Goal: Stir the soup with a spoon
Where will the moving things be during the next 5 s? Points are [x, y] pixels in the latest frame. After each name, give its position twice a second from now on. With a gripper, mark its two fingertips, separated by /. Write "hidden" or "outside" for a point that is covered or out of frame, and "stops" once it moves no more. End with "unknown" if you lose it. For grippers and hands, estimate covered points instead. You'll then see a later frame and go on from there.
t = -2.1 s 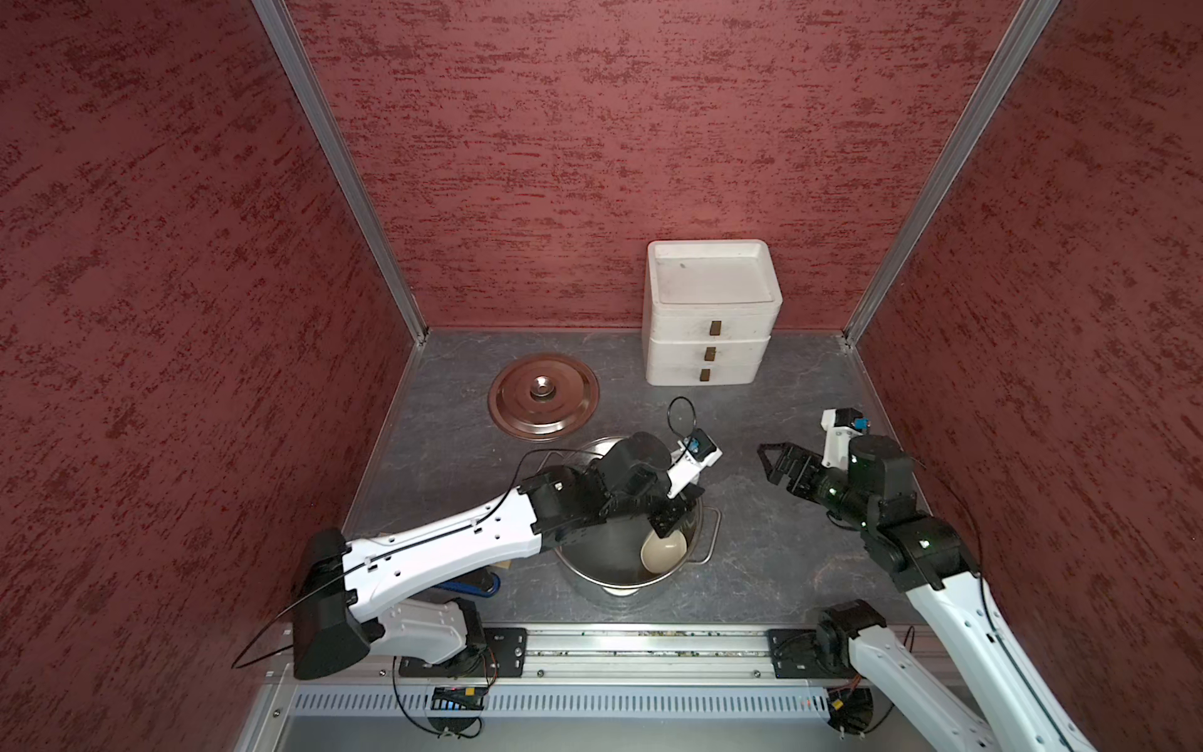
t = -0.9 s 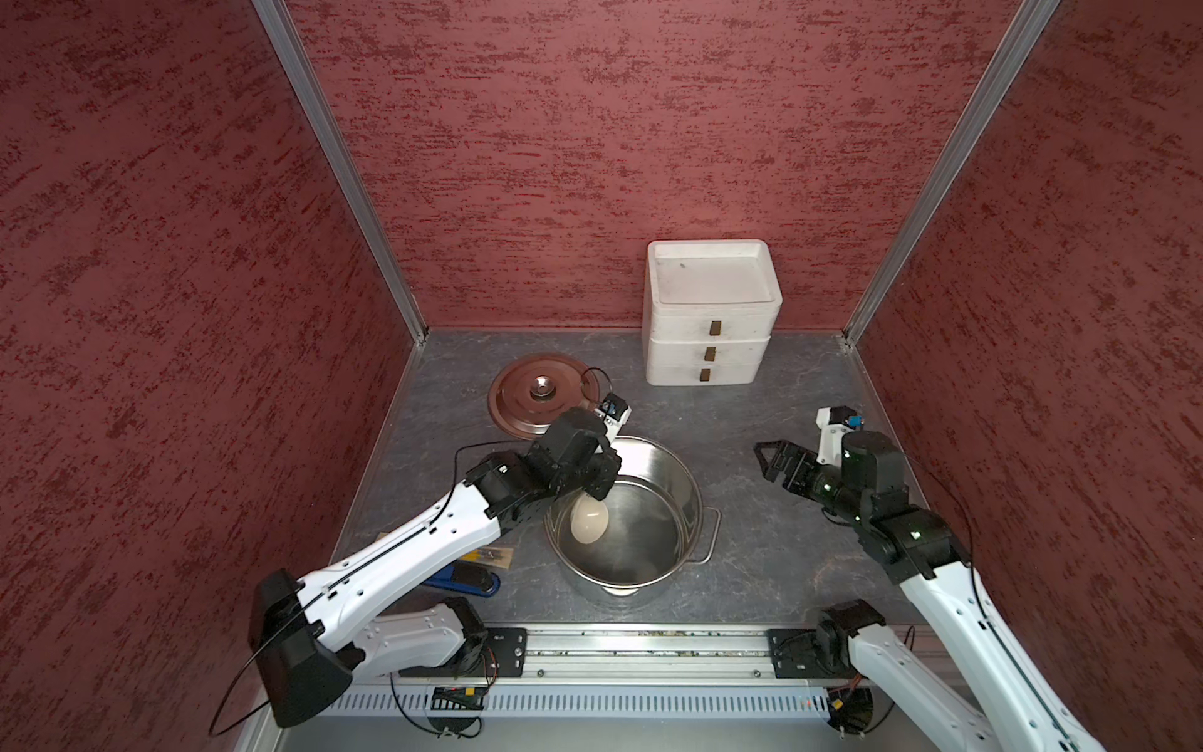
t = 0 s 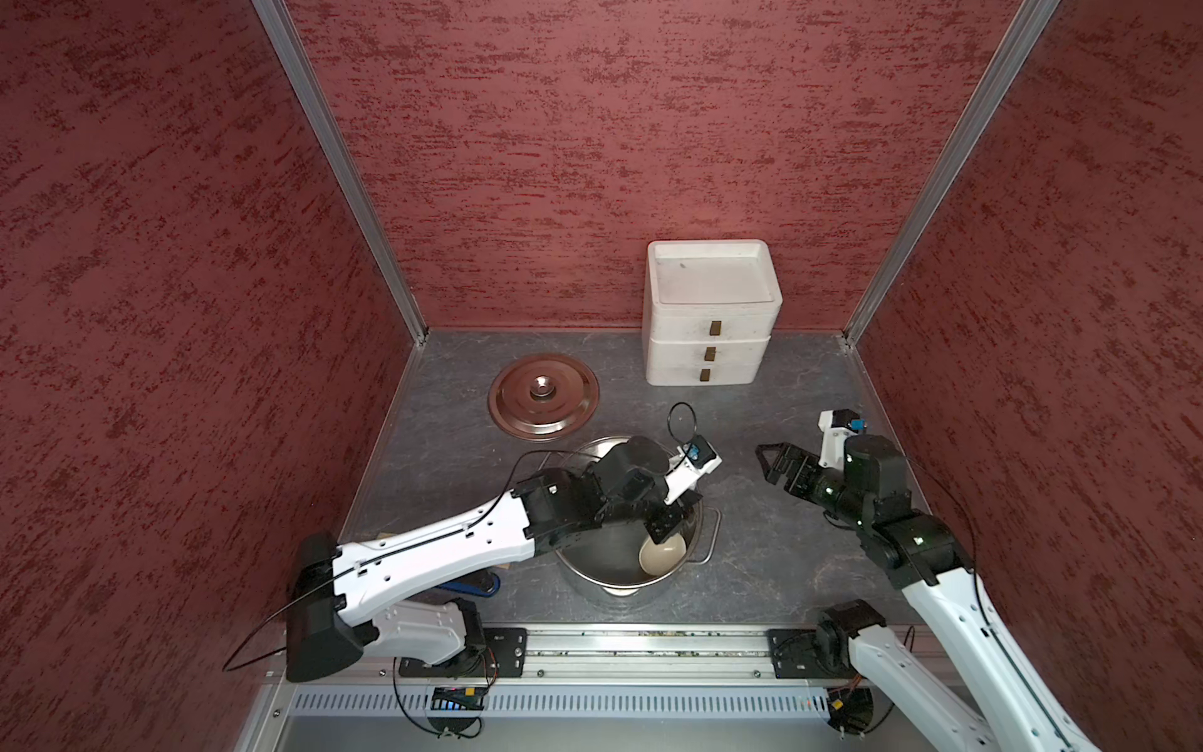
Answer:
cream ladle spoon: [664, 545] [615, 556] [579, 540] [601, 506] [651, 506] [647, 549] [618, 531] [590, 513] [654, 502] [652, 555] [604, 545]
robot's left gripper: [697, 494]/[700, 498] [640, 513]/[643, 517] [592, 478]/[596, 480] [618, 438]/[621, 440] [691, 445]/[693, 448] [678, 514]/[681, 518] [607, 506]/[610, 508] [598, 452]/[602, 454] [674, 443]/[677, 446] [687, 510]/[689, 514] [616, 504]/[619, 507]

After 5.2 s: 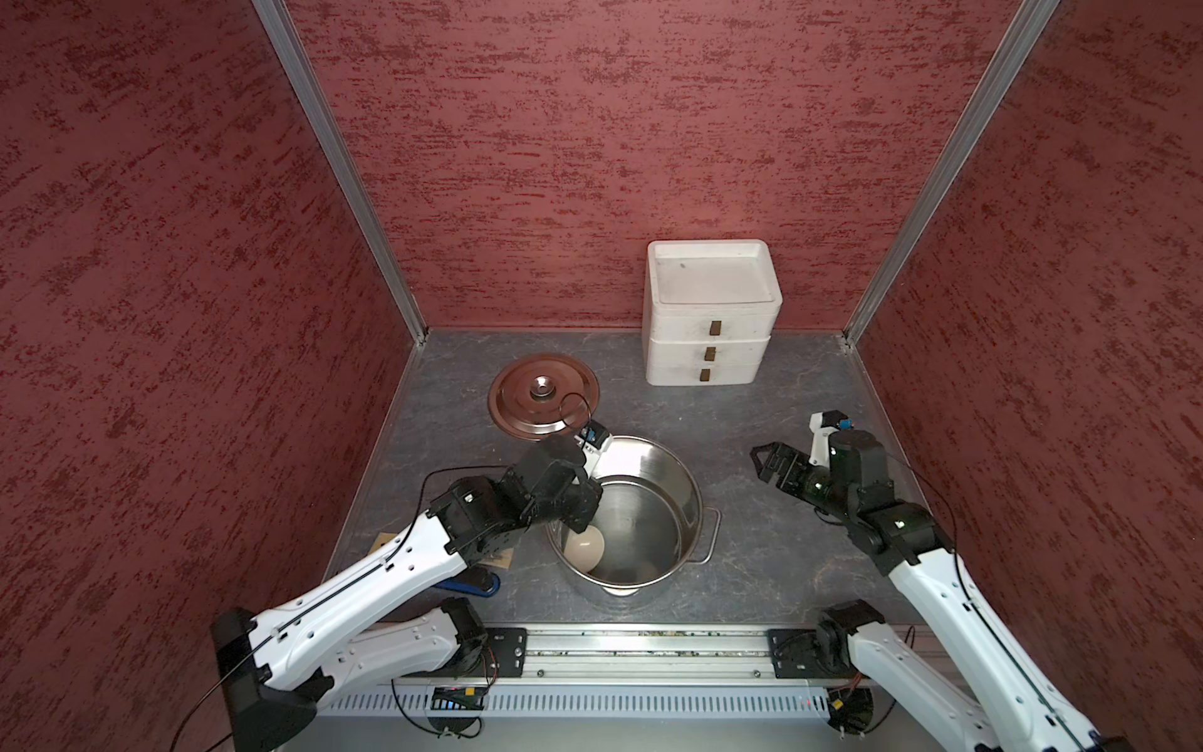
cream ladle spoon: [585, 541] [600, 494] [662, 509] [629, 521] [597, 533] [591, 521] [630, 484] [640, 525] [627, 557] [582, 534] [602, 496]
robot's left gripper: [596, 483]/[599, 486] [616, 436]/[619, 438] [697, 455]/[700, 458] [695, 528]/[698, 532] [620, 522]/[623, 526] [592, 466]/[595, 468] [648, 428]/[651, 430] [714, 483]/[717, 488] [654, 537]/[656, 541] [594, 482]/[597, 485] [622, 440]/[625, 442]

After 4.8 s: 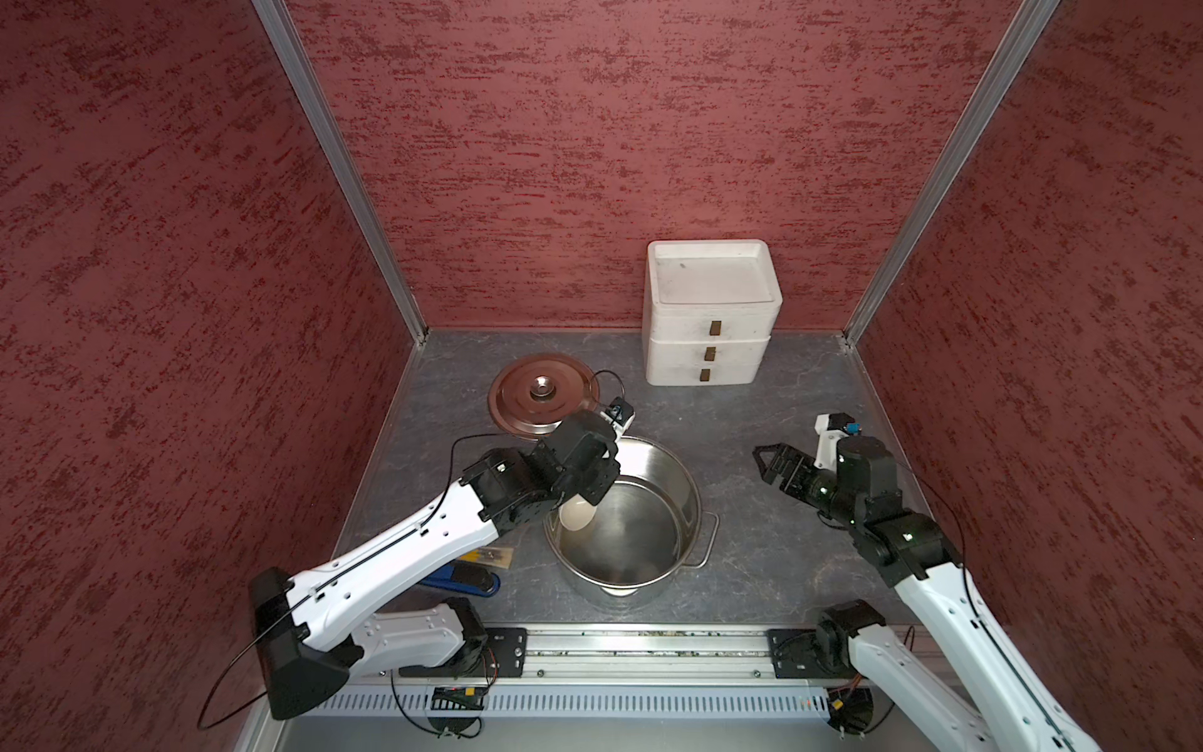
cream ladle spoon: [579, 506] [632, 496] [656, 536] [623, 553] [613, 512] [652, 450] [667, 436] [667, 438] [717, 407] [766, 401] [757, 445]
robot's left gripper: [603, 452]/[606, 455] [666, 440]/[669, 443] [703, 507]/[705, 512] [647, 534]/[648, 539] [650, 541]/[651, 546] [692, 496]/[691, 500] [700, 486]/[700, 489] [701, 489]/[700, 492] [693, 459]/[693, 505] [543, 367]/[601, 392] [500, 406]/[551, 395]
robot's right gripper: [756, 450]/[792, 469] [758, 450]/[794, 468] [758, 454]/[794, 474] [753, 456]/[789, 475] [752, 443]/[787, 463] [711, 416]/[720, 442] [670, 428]/[671, 446] [664, 440]/[664, 445] [680, 421]/[681, 423] [768, 423]/[769, 424] [749, 457]/[751, 459]

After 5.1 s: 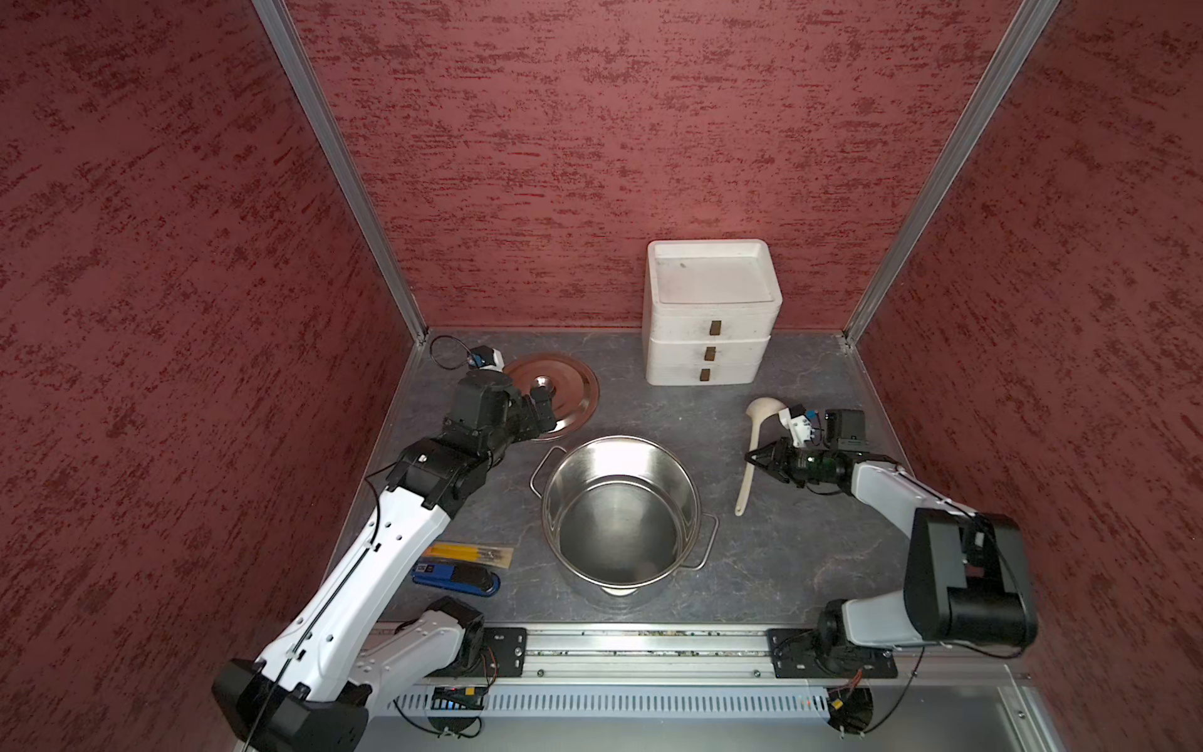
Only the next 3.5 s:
robot's left gripper: [498, 408]/[549, 396] [486, 420]/[537, 407] [464, 438]/[516, 424] [433, 446]/[486, 431] [442, 448]/[489, 437] [461, 435]/[505, 431] [477, 425]/[519, 425] [474, 421]/[517, 419]
robot's right gripper: [747, 456]/[748, 457] [737, 465]/[738, 467] [738, 466]/[749, 476] [783, 419]/[822, 435] [768, 437]/[810, 438] [766, 417]/[809, 419] stops

